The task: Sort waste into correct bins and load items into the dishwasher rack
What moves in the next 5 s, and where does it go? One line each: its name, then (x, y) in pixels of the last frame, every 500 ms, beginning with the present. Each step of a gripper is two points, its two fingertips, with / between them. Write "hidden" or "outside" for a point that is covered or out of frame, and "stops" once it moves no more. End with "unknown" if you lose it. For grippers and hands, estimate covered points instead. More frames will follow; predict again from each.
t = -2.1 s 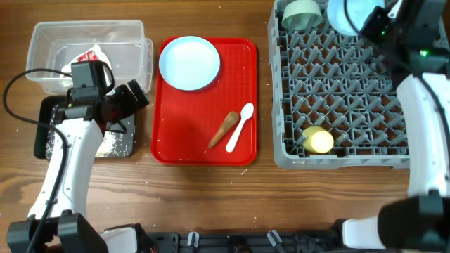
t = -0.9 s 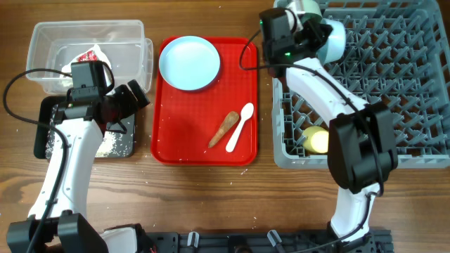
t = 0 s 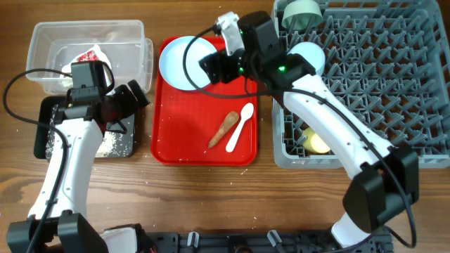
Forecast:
light blue plate: (189, 63) (189, 63) (180, 80) (262, 54) (334, 38) (355, 59) stops
robot's left gripper: (115, 113)/(144, 95) (115, 113)/(144, 95) (115, 113)/(144, 95) (115, 113)/(144, 95) (115, 113)/(144, 95) (115, 113)/(144, 95) (115, 113)/(144, 95) (113, 113)/(142, 95) (139, 109)/(167, 94) (195, 115)/(224, 125) (212, 119)/(233, 132)
robot's right gripper: (200, 62)/(224, 50) (202, 71)/(217, 74) (211, 86)/(211, 86) (246, 42)/(246, 42) (400, 21)/(401, 21) (367, 40)/(375, 35) (310, 23)/(349, 22) (299, 37)/(334, 41) (299, 39)/(334, 41) (301, 44)/(337, 46) (301, 45)/(337, 47)

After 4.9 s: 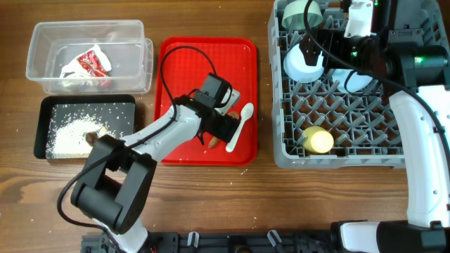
carrot: (224, 129) (209, 127) (115, 119) (104, 126) (110, 120) stops
white plastic spoon: (240, 126) (240, 126) (240, 126) (240, 126) (240, 126) (240, 126) (240, 126) (250, 111) (274, 99) (328, 112) (328, 111)
robot's left gripper: (211, 117)/(234, 131) (215, 125)/(219, 126) (94, 113)/(98, 109) (85, 139)/(97, 116) (123, 104)/(151, 88) stops
robot's right gripper: (301, 45)/(337, 47) (301, 45)/(337, 47) (301, 45)/(337, 47) (301, 44)/(337, 47) (268, 50)/(304, 47) (226, 112)/(246, 111) (231, 127)/(247, 125) (235, 116)/(236, 116) (309, 74)/(310, 74) (340, 100)/(343, 113) (316, 99)/(355, 106)

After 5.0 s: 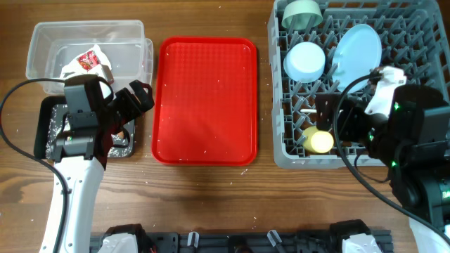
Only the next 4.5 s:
robot's left gripper: (121, 104)/(150, 88) (121, 104)/(150, 88) (121, 104)/(150, 88) (121, 104)/(150, 88) (121, 105)/(150, 89) (98, 103)/(140, 102) (113, 128)/(152, 131) (112, 127)/(152, 130) (120, 133)/(157, 135) (120, 133)/(157, 135)
robot's right gripper: (318, 96)/(357, 103) (311, 88)/(352, 88) (313, 116)/(354, 108) (303, 135)/(340, 126) stops

